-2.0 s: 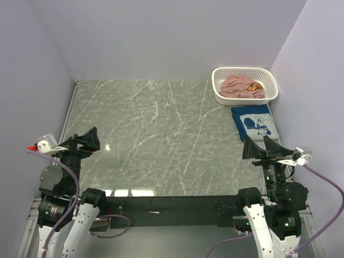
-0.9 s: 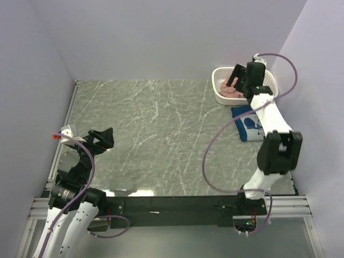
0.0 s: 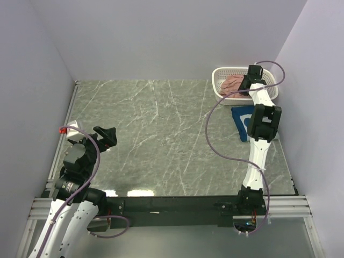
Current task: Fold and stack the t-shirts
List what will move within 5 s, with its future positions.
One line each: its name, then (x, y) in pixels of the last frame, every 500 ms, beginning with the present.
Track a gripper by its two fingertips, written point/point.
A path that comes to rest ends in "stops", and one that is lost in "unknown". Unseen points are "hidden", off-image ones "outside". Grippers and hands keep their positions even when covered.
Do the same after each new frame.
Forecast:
pink printed t-shirt: (241, 88) (219, 98) (189, 113) (171, 121) (171, 121) (171, 121) (170, 121) (169, 121) (164, 126) (158, 132) (156, 134)
robot's left gripper: (97, 133)/(114, 128) (96, 133)/(113, 128) (97, 134)/(114, 128) (113, 139)/(128, 134) (140, 155)/(156, 152) (145, 149)/(155, 147) (136, 145)/(144, 140) (130, 145)/(139, 140) (113, 145)/(121, 138) (84, 145)/(94, 136) (90, 138)/(106, 128)
robot's right gripper: (241, 93)/(241, 93) (248, 56)/(248, 56) (194, 74)/(200, 74) (180, 133)/(193, 131) (217, 122)/(229, 129) (219, 112)/(226, 118) (219, 112)/(220, 113) (224, 95)/(224, 95) (217, 133)/(222, 135) (214, 135)/(223, 139) (216, 127)/(227, 131)

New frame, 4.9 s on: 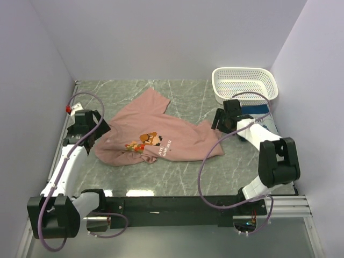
pink printed t-shirt: (156, 134) (157, 134) (162, 131) (160, 131) (160, 131) (160, 131) (160, 131) (160, 131) (159, 131) (158, 127) (154, 128)
robot's left gripper: (89, 137)/(105, 127) (92, 140)/(109, 130) (93, 140)/(109, 131) (106, 142)/(122, 135) (132, 155)/(137, 152) (135, 156)/(140, 153) (137, 155)/(142, 152) (142, 155)/(145, 153) (144, 154)/(144, 154) (125, 142)/(125, 142) (93, 131)/(93, 131)
robot's right gripper: (214, 128)/(226, 131) (218, 129)/(223, 131) (228, 106)/(229, 106) (192, 122)/(202, 122) (186, 154)/(195, 152) (188, 156)/(197, 155) (188, 156)/(197, 155) (189, 159)/(198, 157) (189, 159)/(198, 157) (197, 155)/(208, 155) (206, 152)/(216, 153)

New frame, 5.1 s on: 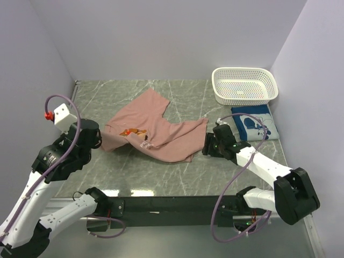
robot's right gripper: (203, 151)/(213, 153) (195, 148)/(205, 150) (200, 134)/(200, 134) (198, 94)/(207, 97) (197, 124)/(206, 126) (192, 123)/(200, 128) (202, 127)/(202, 127) (208, 108)/(217, 111) (201, 136)/(209, 138) (197, 136)/(206, 137) (195, 134)/(205, 135)

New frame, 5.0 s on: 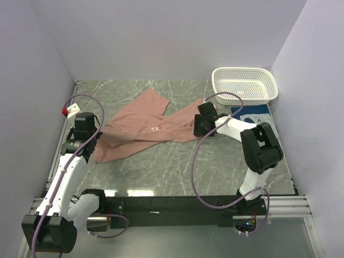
pink printed t-shirt: (149, 127) (149, 128) (154, 134) (160, 139) (161, 138) (159, 130) (159, 130) (159, 129) (156, 126) stops
robot's left gripper: (92, 131)/(92, 131) (91, 132)/(91, 132) (91, 128)/(91, 128) (102, 129)/(102, 129) (96, 126)/(96, 126) (93, 127)/(93, 127) stops
robot's right gripper: (195, 134)/(205, 135) (200, 134)/(200, 134) (210, 153)/(213, 152) (206, 148)/(213, 148) (196, 133)/(202, 133) (197, 121)/(205, 121) (202, 159)/(211, 157) (199, 150)/(206, 150) (204, 133)/(215, 135) (207, 145)/(218, 150) (207, 145)/(214, 149)

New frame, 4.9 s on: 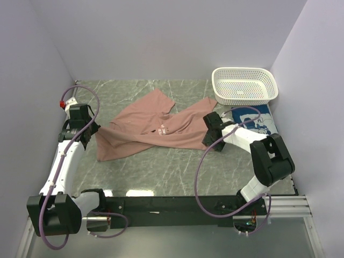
pink printed t-shirt: (156, 126) (156, 126) (154, 102) (141, 105) (155, 152) (155, 153) (158, 149) (158, 149) (158, 150) (160, 154) (161, 155)
robot's left gripper: (93, 127)/(93, 127) (93, 127)/(93, 127) (74, 81)/(74, 81) outside (48, 68)/(48, 68) (104, 98)/(104, 98) (108, 87)/(108, 87) (110, 92)/(110, 92) (104, 102)/(104, 102) (104, 119)/(104, 119) (107, 140)/(107, 140)
robot's right gripper: (206, 145)/(215, 150) (209, 147)/(209, 147) (221, 86)/(221, 86) (263, 83)/(263, 83) (237, 91)/(237, 91) (212, 114)/(212, 114) (215, 102)/(215, 102) (214, 103)/(214, 103) (217, 107)/(217, 107) (218, 118)/(218, 118) (218, 123)/(218, 123)

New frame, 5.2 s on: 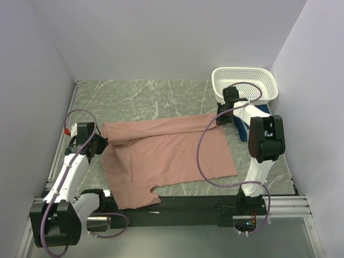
robot's left gripper: (107, 143)/(107, 143) (108, 141)/(108, 141) (105, 150)/(110, 139) (89, 141)/(103, 127) (88, 138)/(103, 127) (91, 141)/(106, 130) (92, 134)/(107, 124) (98, 132)/(109, 124) (99, 134)/(106, 128) (99, 133)/(105, 128) (100, 130)/(104, 127)
robot's right gripper: (217, 124)/(218, 124) (217, 124)/(218, 124) (215, 123)/(221, 125) (218, 116)/(228, 119) (215, 122)/(225, 126) (218, 121)/(227, 126) (215, 119)/(223, 123) (222, 115)/(228, 118) (220, 114)/(225, 118) (217, 113)/(222, 116) (218, 116)/(218, 116)

